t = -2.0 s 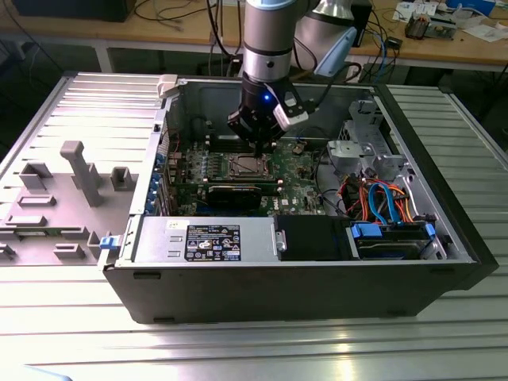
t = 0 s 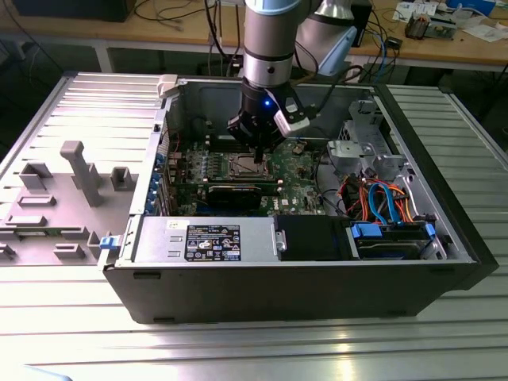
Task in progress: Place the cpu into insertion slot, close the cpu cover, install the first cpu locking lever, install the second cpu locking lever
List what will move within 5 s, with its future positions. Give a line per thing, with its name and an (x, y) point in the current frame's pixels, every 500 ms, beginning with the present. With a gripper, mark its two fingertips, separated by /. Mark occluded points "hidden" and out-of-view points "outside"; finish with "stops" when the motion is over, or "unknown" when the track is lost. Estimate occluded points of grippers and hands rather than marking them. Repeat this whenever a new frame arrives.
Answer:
gripper: (258, 160)/(258, 160) (257, 160)/(256, 160) (257, 162)/(257, 162) (256, 162)/(256, 162) (255, 162)/(255, 162) (256, 167)/(255, 167) (251, 167)/(251, 167) (246, 168)/(245, 168) (240, 169)/(240, 169) (236, 171)/(235, 171) (235, 173)/(235, 173)

